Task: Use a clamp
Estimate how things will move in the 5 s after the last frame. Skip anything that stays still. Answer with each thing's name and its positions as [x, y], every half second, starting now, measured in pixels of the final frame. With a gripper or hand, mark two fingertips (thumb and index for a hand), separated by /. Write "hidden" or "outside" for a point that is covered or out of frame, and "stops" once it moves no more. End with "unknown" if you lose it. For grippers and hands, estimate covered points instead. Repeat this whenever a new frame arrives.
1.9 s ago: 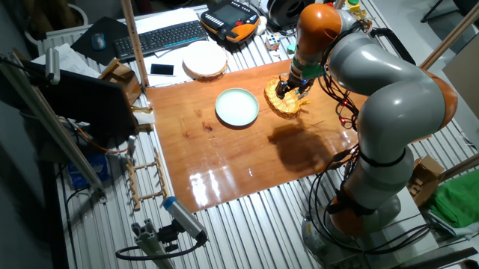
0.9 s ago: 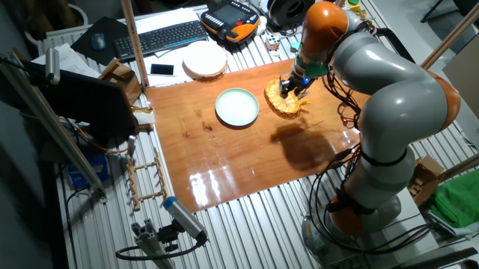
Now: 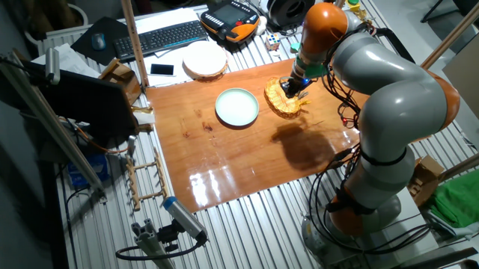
woven wicker basket: [283, 97] [283, 97] [283, 97] [283, 97] [283, 97] [275, 87] stops
yellow clothespin: [304, 103] [304, 103] [304, 103] [304, 103] [304, 103] [296, 90] hidden hidden hidden hidden hidden
human hand: outside outside outside [237, 37]/[237, 47] [269, 75]/[271, 86] [263, 68]/[262, 76] [263, 66]/[262, 74] [183, 18]/[185, 28] [106, 19]/[96, 25] [106, 27]/[96, 32] [107, 36]/[96, 38]

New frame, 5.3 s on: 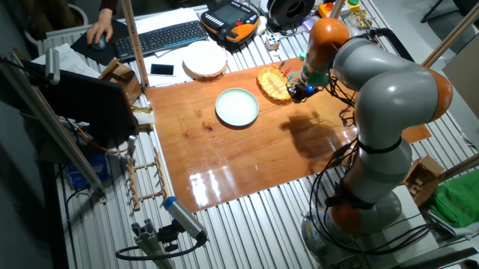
black robot gripper: [294, 101]/[297, 102] [293, 100]/[296, 102] [291, 99]/[296, 101] [291, 98]/[296, 100] [290, 98]/[295, 100] [290, 97]/[295, 99] [288, 92]/[293, 94] [289, 89]/[294, 91] [291, 89]/[296, 91] [292, 88]/[299, 91] [292, 87]/[302, 92]

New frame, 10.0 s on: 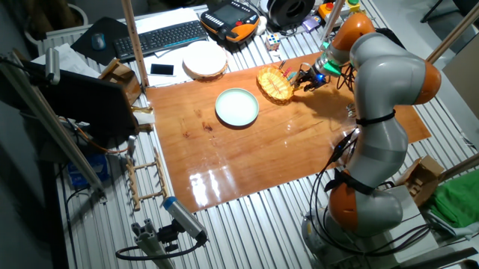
yellow clothespin: [296, 89] [296, 89] [296, 89] [297, 89] [297, 88] [296, 86] [292, 84] [284, 85] [276, 88] stops
black robot gripper: [295, 85]/[304, 90] [295, 85]/[303, 90] [295, 85]/[303, 90] [297, 87]/[301, 90] [298, 86]/[300, 89] [298, 84]/[300, 87] [293, 82]/[295, 85] [285, 83]/[287, 85] [277, 86]/[279, 88] [274, 87]/[277, 89] [273, 88]/[276, 90]

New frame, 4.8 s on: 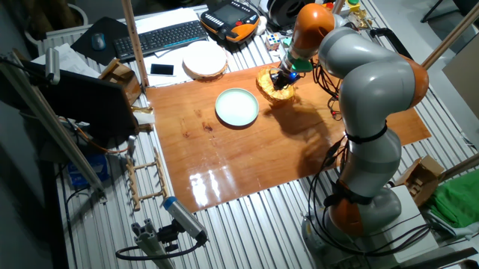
yellow clothespin: [275, 89] [270, 90] [260, 98] [259, 99] stops
black robot gripper: [275, 87]/[278, 90] [270, 89]/[273, 91] [260, 96]/[263, 98] [260, 97]/[263, 99] [259, 99]/[262, 101] [259, 100]/[262, 103] [259, 101]/[262, 103] [259, 101]/[262, 103] [257, 99]/[264, 103] [255, 99]/[266, 103] [256, 97]/[268, 101]

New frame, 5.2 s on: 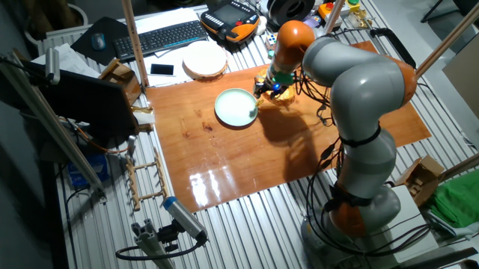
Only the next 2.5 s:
black robot gripper: [257, 96]/[269, 100] [268, 92]/[277, 95] [280, 88]/[286, 90] stops
human hand: outside outside [180, 3]/[175, 10] [180, 10]/[177, 19] [183, 16]/[183, 25] [188, 18]/[189, 27]

